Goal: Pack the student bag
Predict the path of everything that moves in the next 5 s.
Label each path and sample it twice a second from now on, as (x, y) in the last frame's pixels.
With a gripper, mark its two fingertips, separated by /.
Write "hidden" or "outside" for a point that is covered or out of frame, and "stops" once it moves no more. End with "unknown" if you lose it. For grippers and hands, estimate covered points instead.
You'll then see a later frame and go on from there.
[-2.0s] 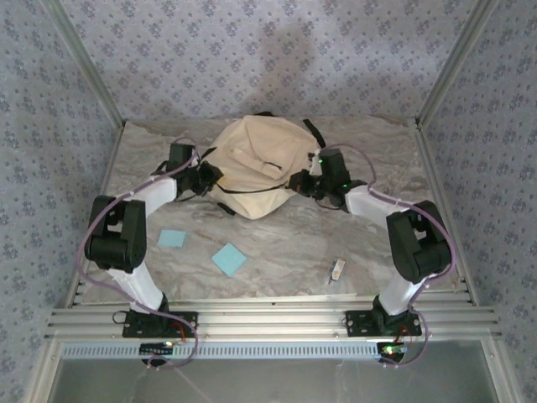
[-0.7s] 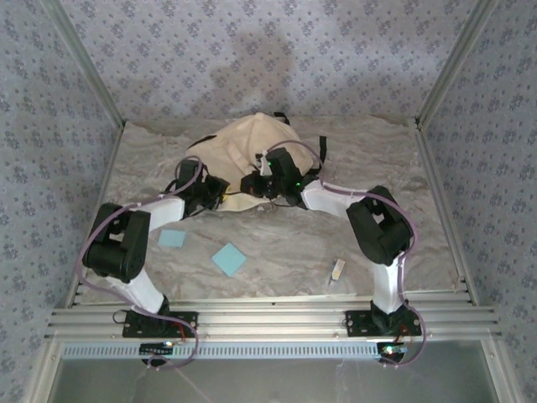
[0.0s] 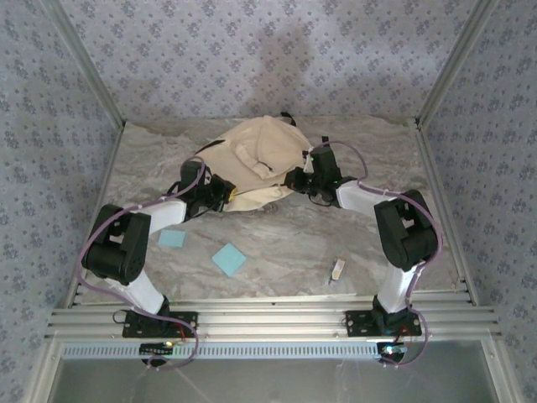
beige backpack: (255, 162) (256, 161) (257, 162) (266, 162) (275, 163) (280, 169) (283, 176) (284, 178) stops
robot's left gripper: (234, 190)/(234, 189) (230, 185)/(231, 184) (230, 207)/(242, 196) (215, 168)/(233, 161) (232, 191)/(244, 186) (282, 193)/(299, 187) (288, 162)/(303, 160) (293, 174)/(306, 170) (303, 173)/(312, 167) (308, 172)/(315, 166) (309, 176)/(309, 175)
robot's right gripper: (288, 179)/(288, 179) (290, 176)/(304, 181) (275, 156)/(284, 156) (280, 183)/(297, 187) (314, 167)/(326, 174) (322, 156)/(337, 164) (321, 163)/(336, 170) (311, 171)/(325, 178) (316, 172)/(324, 177) (315, 172)/(324, 177) (316, 170)/(329, 177)

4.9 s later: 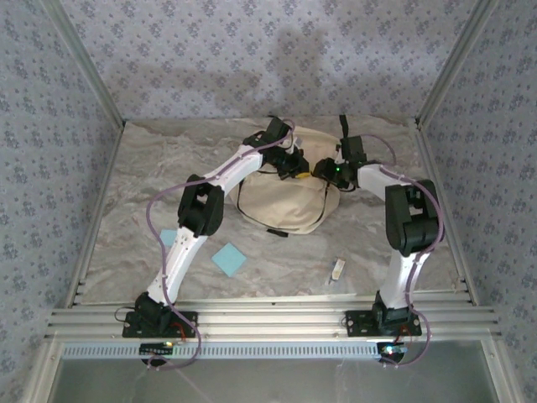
beige backpack: (285, 181) (285, 181) (285, 181) (289, 178) (293, 176) (296, 175) (294, 178) stops
small white eraser: (337, 270) (337, 270) (337, 270) (337, 270) (337, 270) (337, 270) (337, 270) (337, 270) (337, 271) (336, 259) (336, 230)
robot's left gripper: (309, 174)/(310, 174) (308, 175)/(309, 175) (293, 172)/(293, 172) (241, 169)/(242, 168) (239, 174)/(240, 173) (276, 192)/(282, 188) (261, 167)/(274, 159) (230, 177)/(249, 162) (227, 183)/(246, 169) (230, 165)/(251, 154) (233, 149)/(256, 144)
robot's right gripper: (316, 172)/(327, 177) (320, 177)/(333, 184) (325, 178)/(325, 178) (326, 179)/(327, 179) (329, 164)/(329, 164) (322, 142)/(333, 147) (329, 170)/(354, 178) (323, 252)/(350, 258) (326, 264)/(344, 272) (333, 249)/(345, 254) (335, 200)/(346, 205)

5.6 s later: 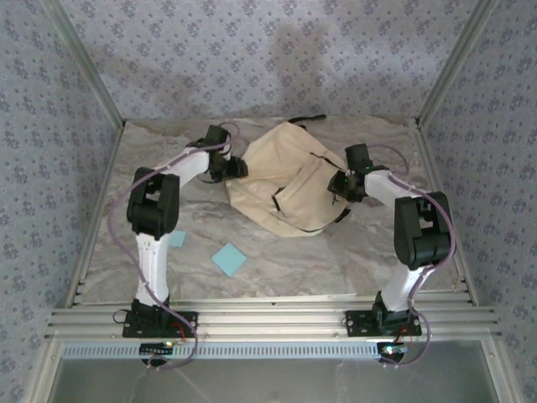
small white eraser: (336, 194) (333, 179) (330, 179) (329, 179) (329, 179) (329, 179) (318, 174) (305, 167) (295, 179) (289, 181) (288, 180)
robot's left gripper: (230, 179)/(244, 175) (227, 176)/(246, 173) (264, 187)/(273, 188) (272, 196)/(281, 197) (273, 197)/(283, 200) (279, 196)/(279, 196) (275, 172)/(275, 172) (277, 188)/(277, 188) (277, 186)/(277, 186) stops
robot's right gripper: (333, 188)/(343, 193) (329, 173)/(339, 177) (325, 173)/(335, 176) (325, 173)/(335, 176) (325, 173)/(335, 177) (325, 173)/(335, 177) (322, 171)/(332, 175) (302, 159)/(310, 164) (287, 171)/(294, 178) (283, 173)/(289, 181) (278, 173)/(287, 188)

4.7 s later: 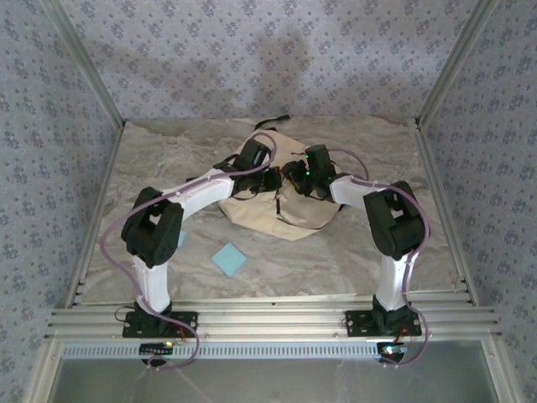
robot's left gripper: (279, 183)/(280, 183) (275, 182)/(275, 182) (273, 182)/(273, 182) (272, 181)/(273, 180) (272, 181)/(273, 180) (272, 181)/(272, 181) (272, 181)/(273, 181) (273, 182)/(274, 182) (251, 188)/(271, 183) (207, 229)/(222, 223) (209, 262)/(209, 261)
robot's right gripper: (283, 172)/(289, 181) (282, 173)/(293, 189) (289, 173)/(301, 185) (295, 168)/(309, 178) (277, 169)/(289, 177) (283, 162)/(295, 171) (266, 158)/(277, 170) (280, 158)/(288, 172) (276, 185)/(290, 192) (242, 246)/(258, 243) (226, 247)/(238, 243)

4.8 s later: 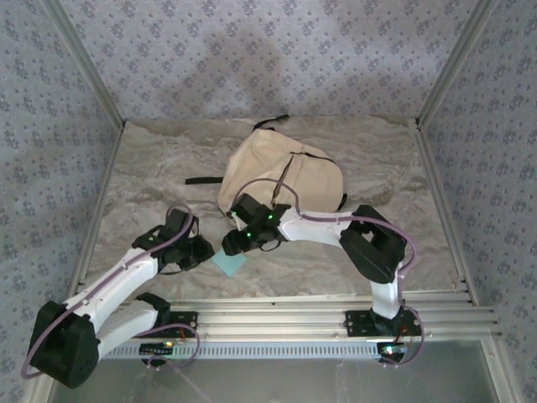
square blue sticky note pad: (229, 259) (229, 259) (228, 259) (227, 259) (228, 259) (229, 261) (232, 259) (234, 258) (236, 257) stops
robot's left gripper: (207, 256)/(211, 253) (211, 265)/(212, 265) (214, 267)/(214, 267) (214, 267)/(214, 267) (213, 267)/(214, 267) (213, 267)/(214, 267) (212, 266)/(217, 262) (219, 259)/(220, 258) stops
robot's right gripper: (228, 249)/(241, 245) (229, 252)/(241, 246) (227, 255)/(238, 251) (225, 248)/(235, 246) (229, 248)/(236, 248) (236, 251)/(237, 251) (239, 238)/(240, 238) (237, 250)/(248, 248) (233, 254)/(249, 250) (237, 253)/(253, 247) (240, 249)/(256, 244)

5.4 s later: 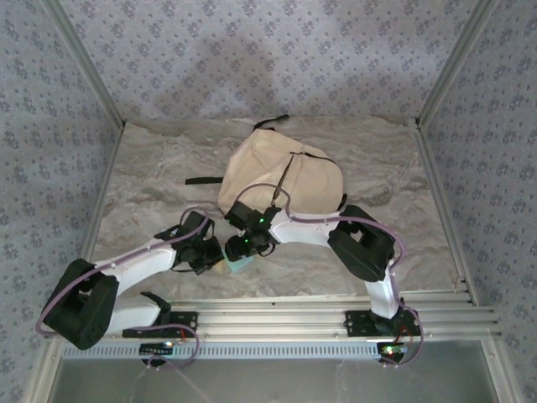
square blue sticky note pad: (237, 256) (236, 255) (234, 255) (247, 233) (292, 196) (322, 178) (318, 176) (314, 175) (300, 175) (285, 174) (279, 170)
robot's left gripper: (221, 261)/(222, 261) (221, 261)/(222, 261) (221, 261)/(222, 261) (206, 246)/(225, 235) (226, 194)/(249, 188) (265, 168)/(285, 170) (267, 171)/(283, 178) (273, 174)/(273, 175) (272, 171)/(272, 171) stops
robot's right gripper: (232, 255)/(248, 250) (230, 246)/(242, 244) (230, 250)/(238, 249) (246, 236)/(247, 236) (306, 182)/(307, 182) (333, 178)/(334, 179) (333, 179)/(334, 179) (328, 174)/(329, 175) (298, 173)/(299, 174) (283, 165)/(283, 165) (278, 164)/(282, 170)

